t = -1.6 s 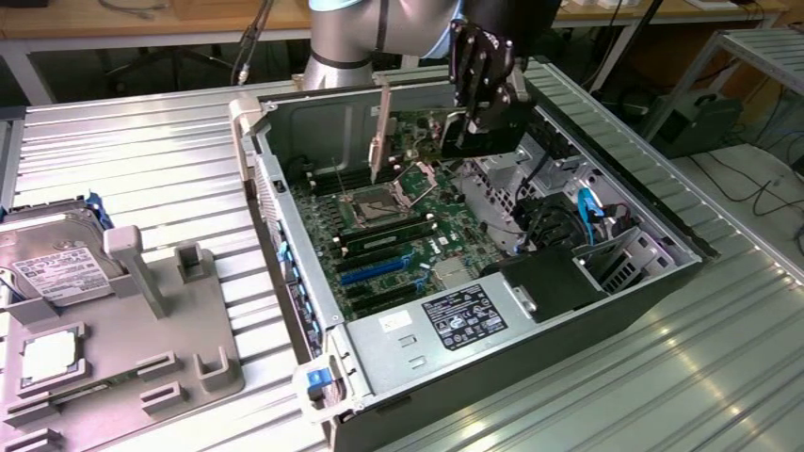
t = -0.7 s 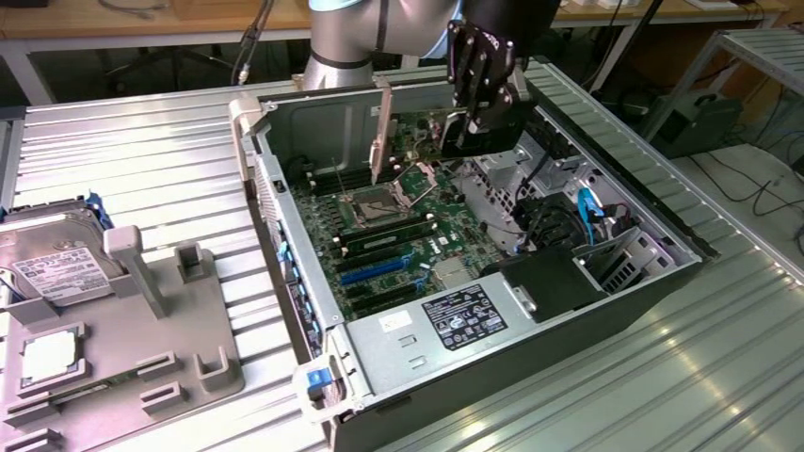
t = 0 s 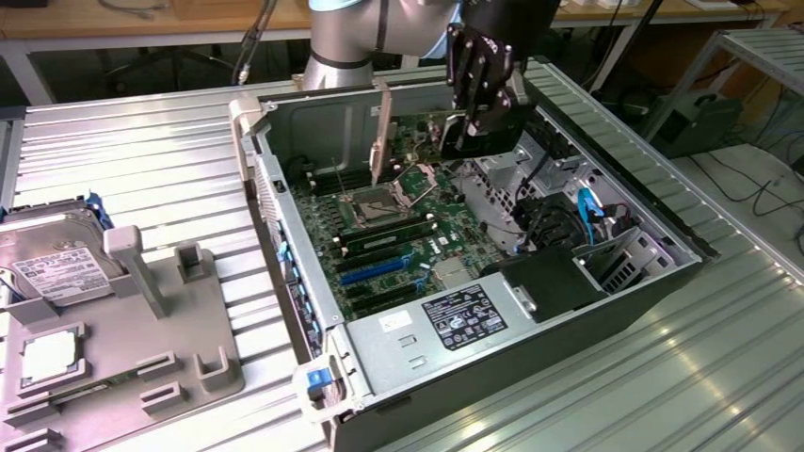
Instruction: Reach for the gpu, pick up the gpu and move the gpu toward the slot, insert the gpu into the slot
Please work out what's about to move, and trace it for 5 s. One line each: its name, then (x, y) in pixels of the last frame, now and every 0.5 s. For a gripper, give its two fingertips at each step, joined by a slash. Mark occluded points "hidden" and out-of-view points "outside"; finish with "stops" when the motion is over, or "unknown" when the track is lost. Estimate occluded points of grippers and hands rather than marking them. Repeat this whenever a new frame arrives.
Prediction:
graphics card: (447, 132) (442, 140) (438, 147) (436, 152) (435, 157) (433, 163) (432, 168) (431, 173) (428, 178) (424, 181) (420, 183)
gripper: (459, 135)/(465, 147) (452, 143)/(458, 155) (448, 148)/(455, 160) (446, 151)/(453, 163) (444, 156)/(451, 168) (443, 160)/(450, 172) (441, 168)/(448, 180) (441, 172)/(448, 184) (438, 177)/(445, 189) (434, 180)/(440, 192) (429, 183)/(436, 194)

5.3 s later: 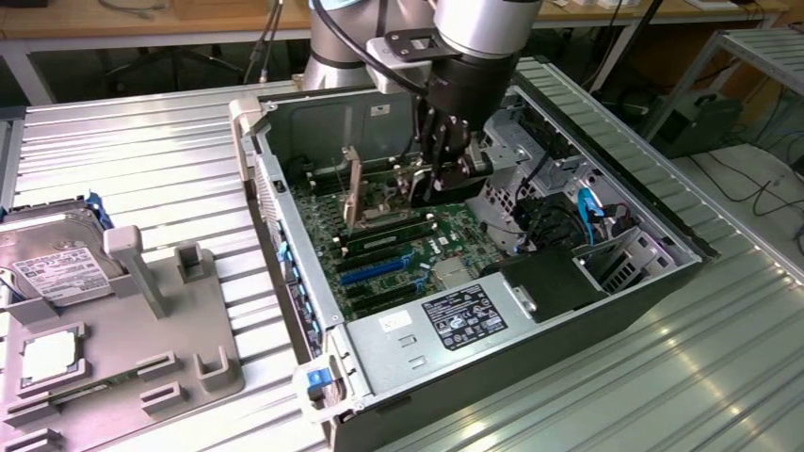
graphics card: (416, 186) (414, 188) (411, 191) (408, 194) (405, 197) (404, 200) (403, 204) (401, 210) (400, 213) stops
gripper: (427, 184)/(433, 196) (426, 187)/(432, 199) (423, 189)/(429, 201) (419, 192)/(426, 204) (417, 195)/(423, 207) (416, 198)/(422, 210) (414, 203)/(420, 215) (412, 208)/(419, 220) stops

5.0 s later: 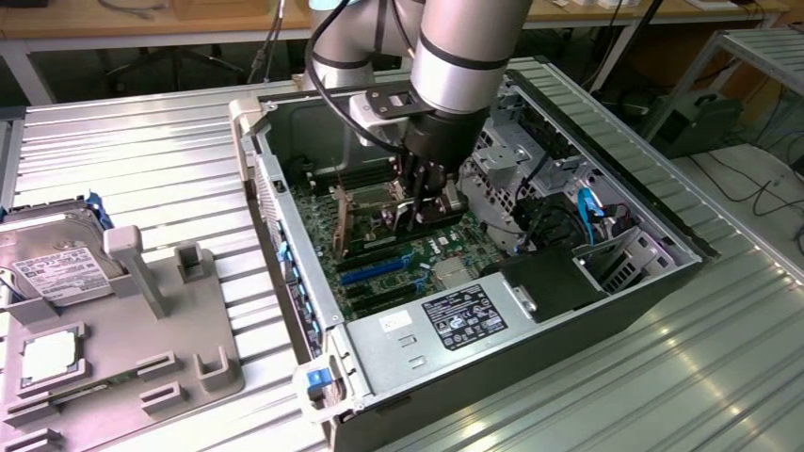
graphics card: (400, 217) (399, 217) (397, 218) (395, 220) (394, 222) (392, 223) (387, 225) (386, 227) stops
gripper: (411, 214)/(417, 225) (410, 213)/(416, 225) (408, 213)/(414, 225) (407, 214)/(413, 226) (405, 215)/(411, 227) (404, 217)/(410, 228) (399, 219)/(405, 231) (398, 222)/(404, 233) (396, 224)/(402, 235) stops

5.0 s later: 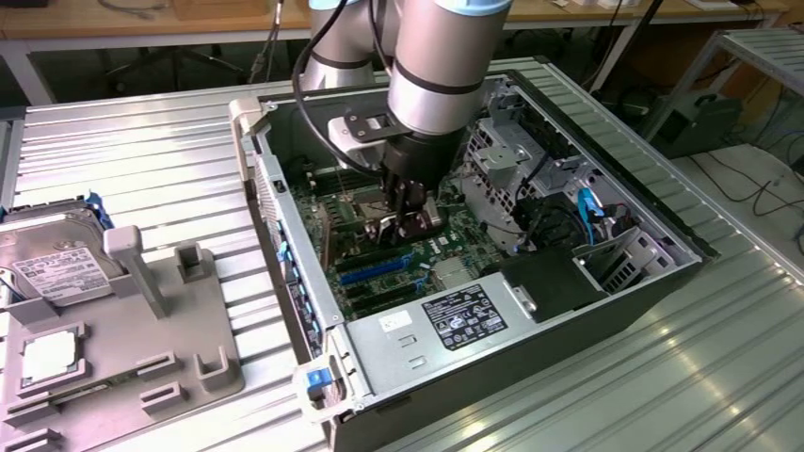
graphics card: (381, 231) (381, 233) (380, 235) (380, 238) (378, 240) (377, 243) (375, 247) (373, 250) (371, 253) stops
gripper: (394, 227)/(400, 239) (393, 229)/(399, 241) (394, 232)/(400, 244) (392, 234)/(398, 246) (391, 235)/(397, 247) (390, 238)/(395, 250) (387, 241)/(393, 253) (386, 244)/(391, 256) (382, 246)/(388, 258) stops

